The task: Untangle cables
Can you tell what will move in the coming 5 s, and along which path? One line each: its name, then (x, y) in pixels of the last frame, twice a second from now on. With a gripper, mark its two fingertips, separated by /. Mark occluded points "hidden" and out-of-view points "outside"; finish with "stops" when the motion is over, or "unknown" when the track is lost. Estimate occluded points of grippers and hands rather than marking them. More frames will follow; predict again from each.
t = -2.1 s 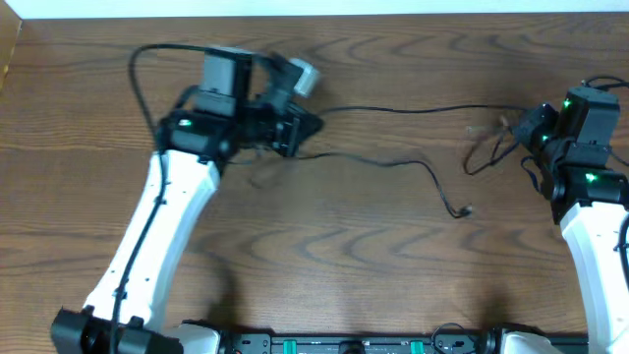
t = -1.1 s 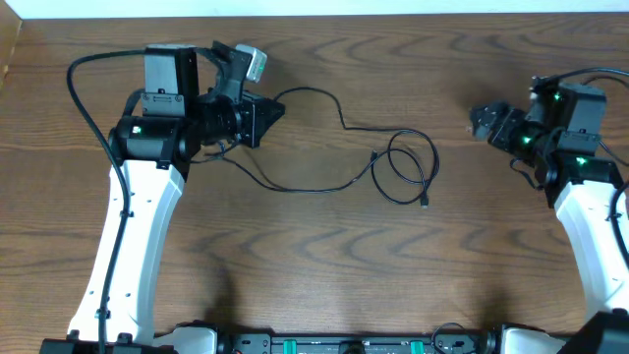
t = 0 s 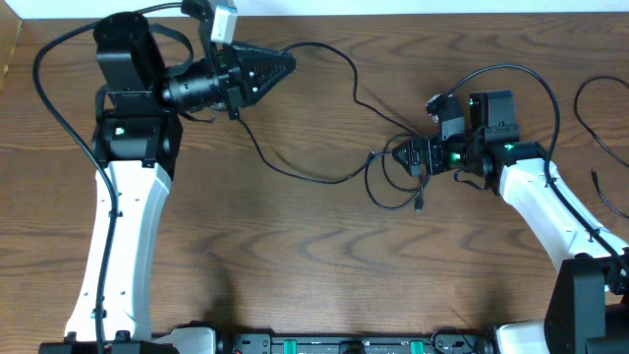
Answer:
black USB cable: (354, 146) (344, 160) (362, 169) (355, 184) (349, 196) (350, 195) (350, 194) (359, 189) (373, 168) (393, 172) (413, 176)
robot's left gripper: (293, 60)/(293, 61) (284, 114)/(285, 115) (342, 180)/(343, 182) (365, 194)/(370, 223) (339, 153)/(355, 194) (251, 180)/(295, 191) (236, 238)/(280, 234) (273, 231)/(275, 231) (305, 145)/(307, 146) (382, 165)/(383, 166) (392, 168)/(393, 170)
robot's right gripper: (394, 151)/(430, 142) (399, 132)/(438, 130) (400, 122)/(438, 125) (405, 119)/(443, 123) (405, 124)/(443, 128) (405, 124)/(443, 129) (405, 129)/(443, 132) (406, 130)/(444, 133) (413, 136)/(452, 140) (416, 130)/(450, 135) (420, 126)/(433, 138)

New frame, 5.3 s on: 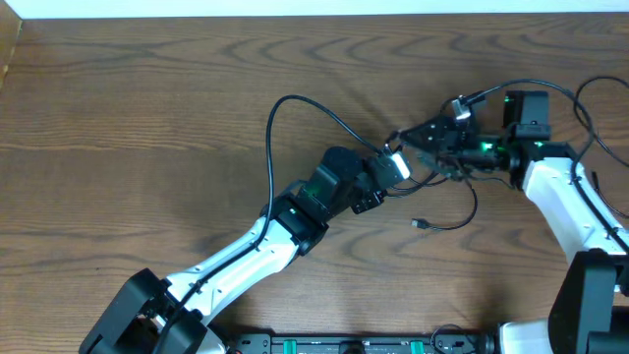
black USB cable: (425, 179) (429, 179) (427, 146) (423, 148) (429, 148) (434, 143) (453, 125) (485, 99) (521, 80) (530, 76) (533, 76)
robot's left gripper: (388, 162)/(389, 164) (388, 163)/(393, 172) (387, 163)/(394, 174) (367, 163)/(391, 207) (358, 159)/(383, 202) (357, 160)/(382, 204) (348, 163)/(374, 204) (333, 159)/(362, 197) stops
robot's right gripper: (402, 136)/(417, 157) (392, 153)/(392, 153) (401, 101)/(401, 101) (414, 128)/(414, 128) (431, 165)/(431, 165) (425, 151)/(443, 156) (432, 132)/(452, 135) (480, 105)/(483, 106) (542, 82)/(542, 82) (535, 68)/(579, 79) (527, 77)/(585, 87)

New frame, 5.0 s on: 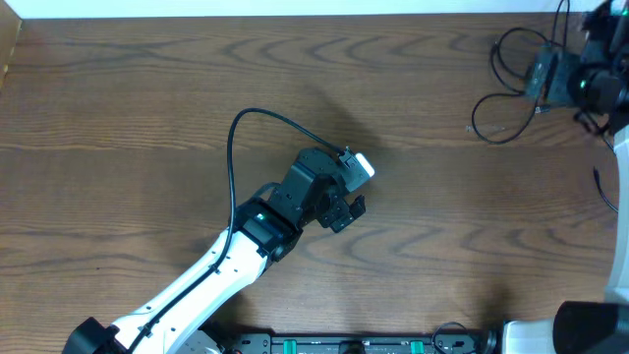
robot's left gripper: (333, 159)/(362, 198) (332, 159)/(362, 198) (323, 159)/(353, 196) (311, 178)/(341, 213) (268, 203)/(308, 228) (241, 206)/(285, 224) (202, 199)/(251, 205) (197, 199)/(247, 204) stops

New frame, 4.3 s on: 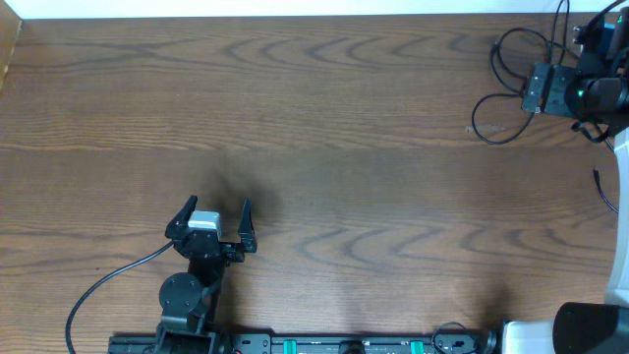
robot's right gripper: (523, 87)/(582, 97) (523, 87)/(582, 97) (531, 58)/(589, 73) (504, 79)/(565, 82) (513, 160)/(569, 170) (509, 176)/(564, 189) (501, 189)/(554, 202) (500, 192)/(554, 204) (491, 193)/(549, 201) stops

